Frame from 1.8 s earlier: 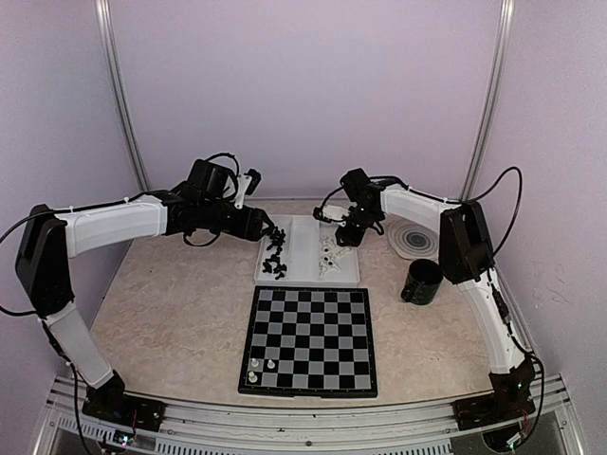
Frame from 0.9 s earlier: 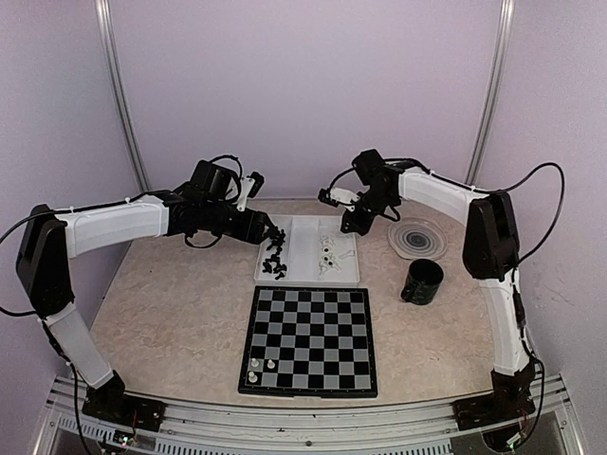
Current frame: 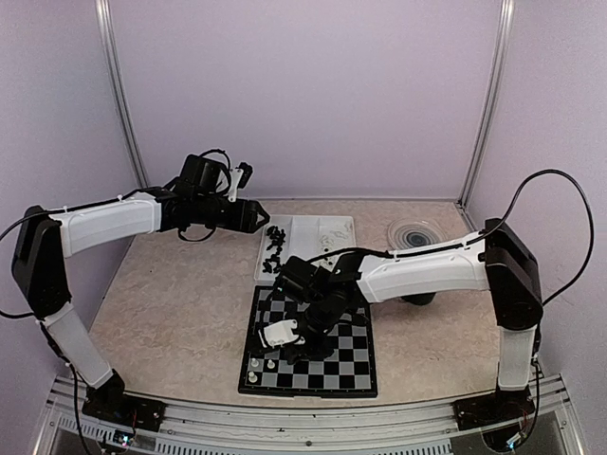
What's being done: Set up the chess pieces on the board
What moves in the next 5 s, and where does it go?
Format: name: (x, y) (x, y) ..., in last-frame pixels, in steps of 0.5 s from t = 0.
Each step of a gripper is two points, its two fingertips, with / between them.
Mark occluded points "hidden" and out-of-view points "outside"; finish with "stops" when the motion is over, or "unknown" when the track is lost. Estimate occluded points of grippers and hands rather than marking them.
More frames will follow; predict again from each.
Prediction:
robot's left gripper: (247, 216)/(269, 219) (247, 213)/(269, 216) (247, 213)/(269, 216) (248, 213)/(270, 217) (248, 213)/(270, 217) (250, 213)/(272, 218) (276, 222)/(298, 231) (277, 243)/(300, 250) (270, 245)/(295, 251) stops
robot's right gripper: (289, 362)/(288, 360) (281, 367)/(279, 363) (281, 368)/(280, 363) (282, 368)/(280, 363) (286, 372)/(282, 362) (294, 369)/(288, 354) (354, 244)/(357, 235) (336, 258)/(340, 249) (332, 272)/(336, 263) (335, 273)/(339, 264) (339, 273)/(340, 271)

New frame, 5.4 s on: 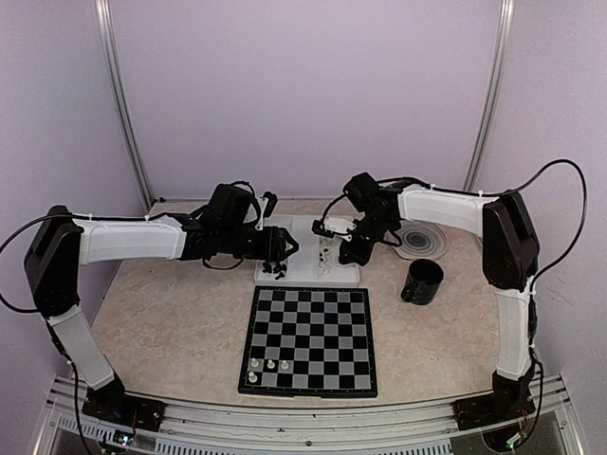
white pawn: (340, 263) (323, 264) (318, 264) (318, 260) (317, 256) (317, 243) (318, 241) (320, 241) (321, 241) (318, 278) (326, 332)
robot's left gripper: (276, 248)/(297, 248) (303, 256)/(316, 251) (310, 260)/(317, 256) (314, 258)/(317, 256) (310, 255)/(312, 254) (309, 240)/(311, 239) (310, 239)/(312, 237) (313, 243)/(315, 241) (299, 247)/(307, 240) (234, 196)/(246, 190) (214, 211)/(228, 205)
robot's right gripper: (342, 262)/(343, 260) (323, 262)/(323, 260) (319, 264)/(319, 262) (319, 261)/(320, 259) (336, 236)/(339, 226) (331, 251)/(331, 251) (323, 246)/(323, 248) (321, 244)/(320, 245) (322, 242)/(322, 242) (319, 270)/(320, 268) (333, 333)/(332, 330)

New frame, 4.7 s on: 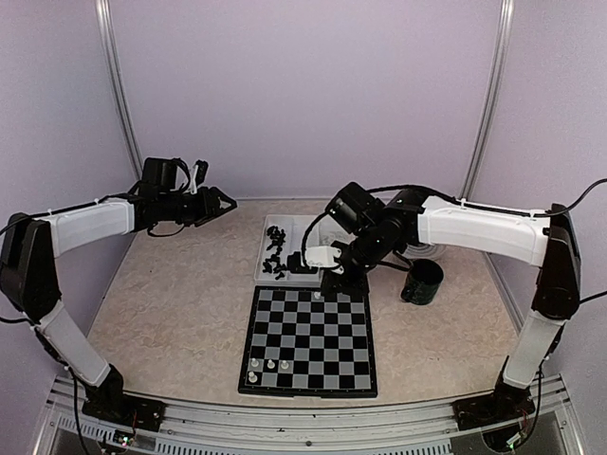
white pawn: (317, 296) (321, 341) (307, 361) (302, 366) (302, 366) hidden hidden (302, 366) stops
robot's left gripper: (223, 211)/(236, 204) (213, 209)/(227, 202) (213, 208)/(226, 202) (213, 208)/(226, 202) (213, 208)/(226, 202) (213, 208)/(226, 202) (213, 209)/(227, 202) (224, 211)/(237, 207) (257, 230)/(273, 233) (280, 244)/(297, 248) (278, 244)/(296, 248)
robot's right gripper: (324, 292)/(324, 290) (330, 346)/(329, 344) (308, 359)/(307, 357) (304, 364)/(303, 362) (306, 367)/(301, 359) (302, 366)/(301, 363) (302, 371)/(298, 361) (307, 321)/(303, 305) (335, 238)/(338, 230) (329, 264)/(331, 254) (327, 272)/(328, 262)

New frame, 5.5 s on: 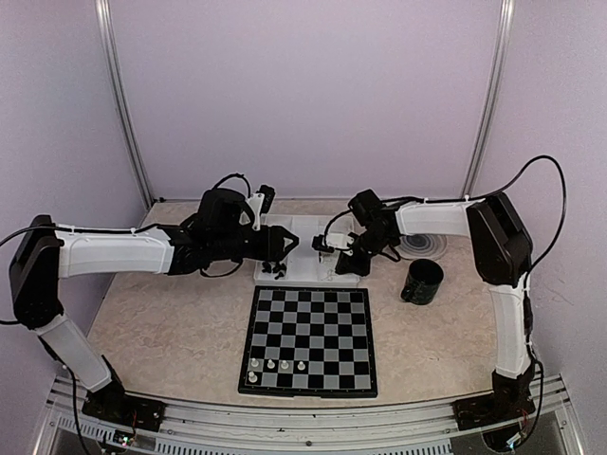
robot's left gripper: (279, 240)/(298, 241) (294, 261)/(310, 259) (288, 263)/(304, 260) (282, 258)/(299, 255) (280, 259)/(297, 256) (286, 259)/(302, 256) (312, 259)/(325, 256) (320, 266)/(330, 261) (327, 265)/(333, 262) stops
robot's right gripper: (337, 273)/(337, 270) (339, 263)/(340, 257) (332, 270)/(335, 258) (324, 265)/(326, 253) (324, 267)/(325, 262) (334, 274)/(334, 271) (331, 268)/(331, 265) (331, 269)/(331, 265) (333, 273)/(333, 269) stops

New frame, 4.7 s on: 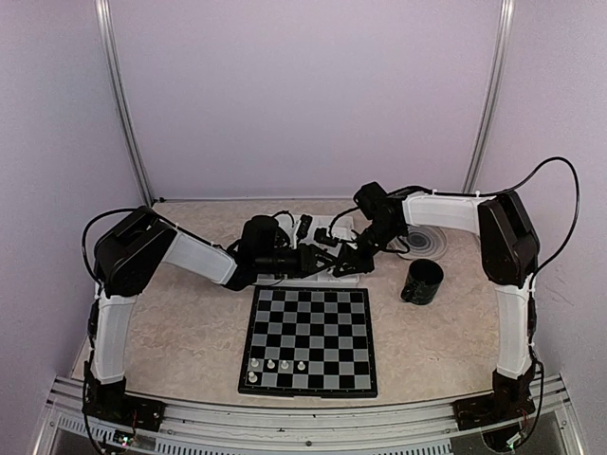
white bishop: (332, 271) (332, 271) (333, 270) (333, 265) (332, 254) (339, 243) (338, 242) (338, 243) (328, 262) (317, 290) hidden
robot's left gripper: (330, 265)/(336, 262) (330, 265)/(336, 263) (328, 267)/(335, 263) (330, 263)/(333, 261) (324, 251)/(326, 249) (331, 244)/(333, 242) (333, 244)/(334, 242) (332, 242)/(334, 240) (307, 238)/(316, 233) (252, 184)/(266, 179) (232, 197)/(247, 192)
robot's right gripper: (334, 275)/(334, 272) (334, 276)/(334, 272) (334, 274)/(334, 271) (333, 271)/(334, 267) (356, 231)/(358, 225) (345, 242)/(345, 242) (341, 242)/(340, 243) (339, 244)/(339, 244) (339, 242)/(340, 240) (326, 311)/(326, 308) (331, 372)/(329, 369)

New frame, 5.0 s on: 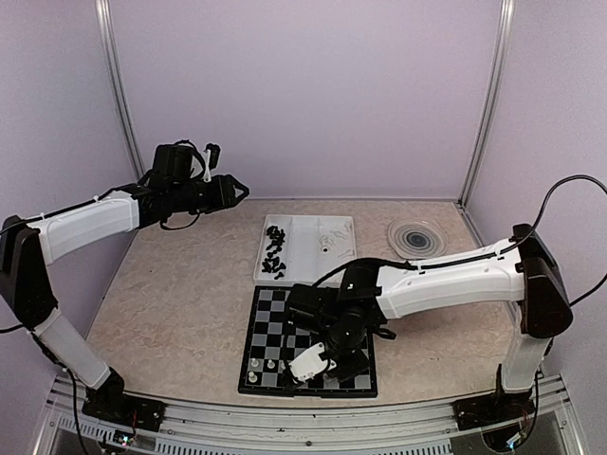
robot's left gripper: (232, 196)/(247, 192) (231, 194)/(246, 189) (232, 194)/(247, 190) (233, 195)/(247, 190) (234, 195)/(248, 190) (234, 195)/(249, 191) (244, 205)/(260, 202) (259, 212)/(276, 214) (254, 222)/(272, 224) stops
robot's right gripper: (332, 375)/(330, 372) (340, 380)/(338, 377) (337, 381)/(333, 375) (336, 382)/(332, 377) (333, 382)/(329, 376) (326, 374)/(315, 356) (338, 241)/(339, 231) (337, 258)/(338, 248) (339, 257)/(340, 246) (343, 262)/(343, 259) (339, 265)/(340, 261)

